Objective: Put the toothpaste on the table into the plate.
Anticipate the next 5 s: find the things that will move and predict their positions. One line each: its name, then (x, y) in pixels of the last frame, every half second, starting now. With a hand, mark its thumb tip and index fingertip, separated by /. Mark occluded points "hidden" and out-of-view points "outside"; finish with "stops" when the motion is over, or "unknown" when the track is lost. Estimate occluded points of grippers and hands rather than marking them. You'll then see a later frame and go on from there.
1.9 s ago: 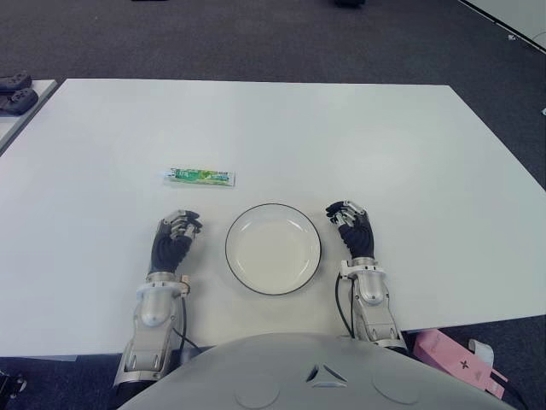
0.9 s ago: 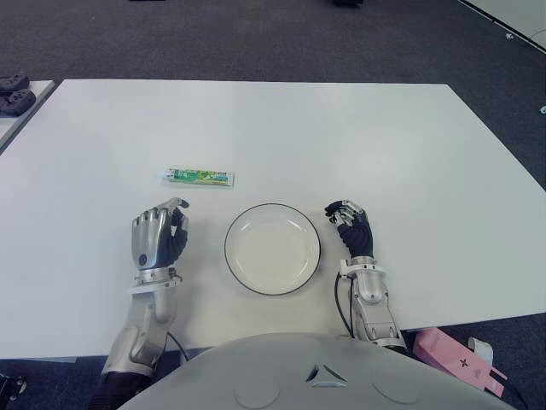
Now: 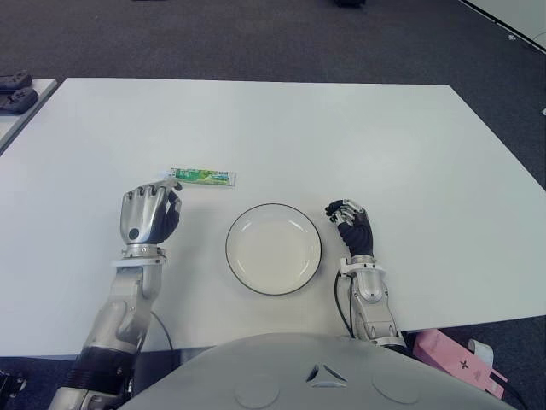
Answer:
left robot hand: (178, 200)/(181, 189) (180, 185)/(174, 161) (187, 178)/(179, 150) (195, 178)/(189, 153) (199, 178)/(197, 156) (202, 184)/(203, 164) (200, 185)/(202, 165) (200, 186)/(201, 167) (200, 186)/(201, 167) (197, 184)/(199, 167) (192, 179)/(196, 167)

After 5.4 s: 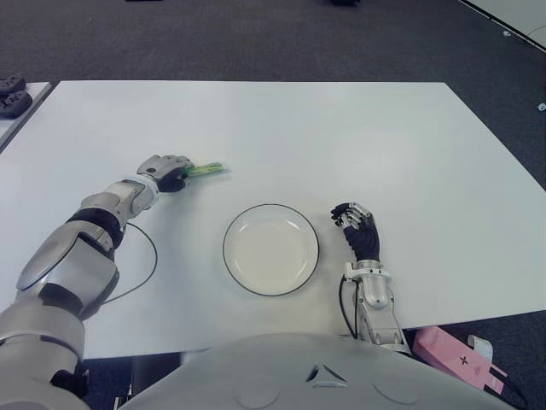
green toothpaste tube: (195, 172) (194, 172) (192, 173) (189, 173) (184, 169) (182, 167) (182, 166) (194, 161) (208, 160) (234, 173) (260, 185)
left robot hand: (188, 175)/(194, 167) (186, 175)/(192, 167) (184, 175)/(191, 168) (182, 177)/(189, 169) (177, 176)/(183, 167) (177, 173)/(179, 162) (177, 173)/(178, 161) (189, 170)/(192, 157) (202, 169)/(208, 155) (222, 178)/(234, 166) (242, 187)/(259, 177)

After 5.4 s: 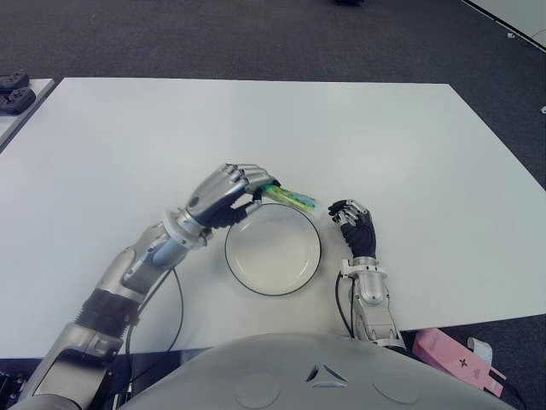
green toothpaste tube: (281, 195) (291, 223) (291, 244) (289, 252) (285, 250) (282, 247) stops
left robot hand: (258, 194)/(280, 185) (268, 217)/(290, 211) (272, 236)/(292, 232) (273, 244)/(291, 239) (273, 244)/(289, 235) (274, 244)/(286, 231) (277, 253)/(290, 220) (281, 259)/(293, 210) (282, 252)/(291, 204) (269, 227)/(265, 181) (247, 191)/(223, 147)

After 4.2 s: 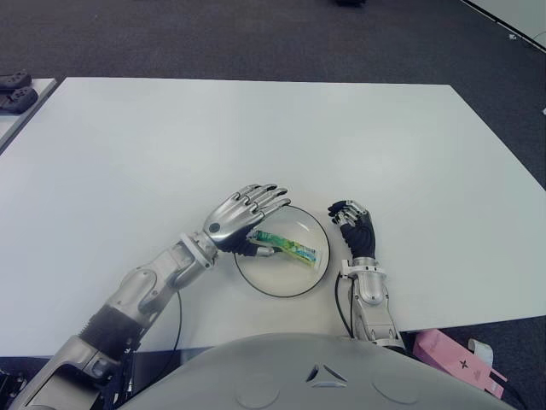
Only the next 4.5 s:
left robot hand: (282, 249)/(290, 202) (260, 213)/(248, 167) (237, 182)/(208, 141) (207, 173)/(198, 157) (188, 177)/(197, 175) (182, 187)/(195, 185) (182, 195)/(195, 194) (189, 204)/(203, 204) (192, 205)/(206, 207) (194, 207)/(208, 208)

